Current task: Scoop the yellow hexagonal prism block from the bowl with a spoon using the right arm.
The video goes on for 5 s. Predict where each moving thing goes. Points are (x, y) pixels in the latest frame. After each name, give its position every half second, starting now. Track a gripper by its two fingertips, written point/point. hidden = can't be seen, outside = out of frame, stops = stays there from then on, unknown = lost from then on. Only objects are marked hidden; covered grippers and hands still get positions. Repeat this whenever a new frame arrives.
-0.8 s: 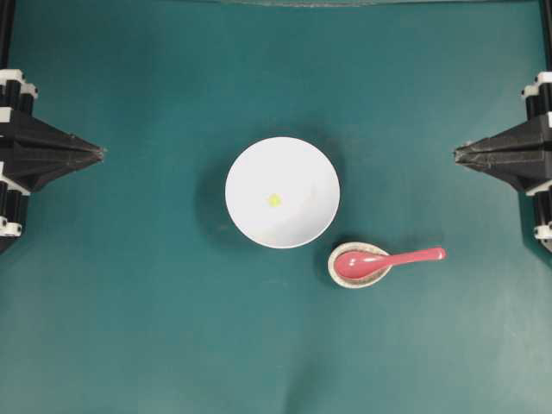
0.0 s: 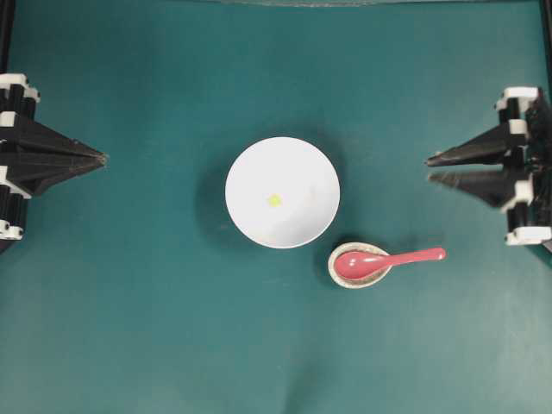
red spoon: (385, 260) (385, 260) (385, 260) (385, 260) (385, 260) (385, 260) (385, 261) (384, 261) (372, 231) (353, 214) (334, 198)
robot's left gripper: (97, 145)/(96, 154) (98, 147)/(97, 156) (99, 146)/(98, 156) (99, 147)/(98, 156) (99, 146)/(98, 156) (99, 147)/(98, 156) (99, 147)/(98, 156) (99, 147)/(98, 156) (99, 152)/(98, 161) (105, 157)/(103, 166) (105, 157)/(104, 166)
robot's right gripper: (438, 191)/(435, 150) (410, 237)/(404, 180) (404, 269)/(399, 216) (404, 282)/(400, 234) (403, 284)/(400, 237) (402, 279)/(400, 241) (400, 275)/(398, 246) (404, 278)/(400, 246) (392, 249)/(388, 214) (359, 211)/(361, 180) (335, 208)/(340, 180)

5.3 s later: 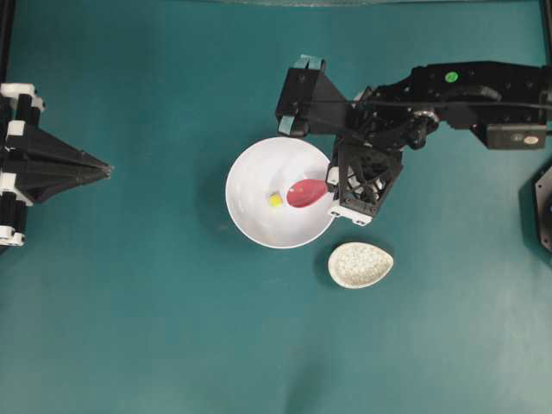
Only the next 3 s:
red spoon: (322, 188) (318, 192) (308, 195) (294, 191) (282, 187) (282, 178) (286, 165)
yellow hexagonal block: (274, 200) (274, 200) (267, 198) (255, 193) (244, 190) (244, 180) (248, 166)
robot's right gripper: (333, 197)/(340, 169) (326, 203)/(334, 175) (315, 205)/(323, 178) (294, 198)/(302, 171) (282, 193)/(290, 166) (280, 191)/(289, 164) (291, 179)/(300, 151)

